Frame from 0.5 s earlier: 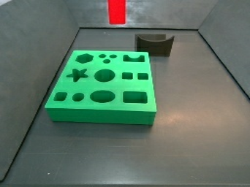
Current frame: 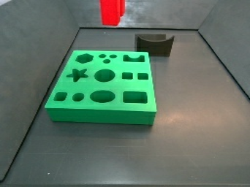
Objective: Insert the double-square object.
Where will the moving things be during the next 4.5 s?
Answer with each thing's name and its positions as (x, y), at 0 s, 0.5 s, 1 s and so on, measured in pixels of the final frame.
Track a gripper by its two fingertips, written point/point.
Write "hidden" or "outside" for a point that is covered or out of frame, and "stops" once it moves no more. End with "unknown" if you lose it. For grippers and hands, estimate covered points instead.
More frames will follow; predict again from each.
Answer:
red double-square peg: (112, 1) (116, 14) (121, 27) (130, 41) (130, 45) (134, 48) (134, 51) (135, 54) (135, 55) (134, 56)
robot gripper: outside outside outside (143, 41)/(135, 36) (141, 46)/(138, 41) (142, 50)/(142, 44) (143, 53)/(142, 47) (144, 57)/(143, 51) (144, 57)/(143, 51) (142, 59)/(141, 53)

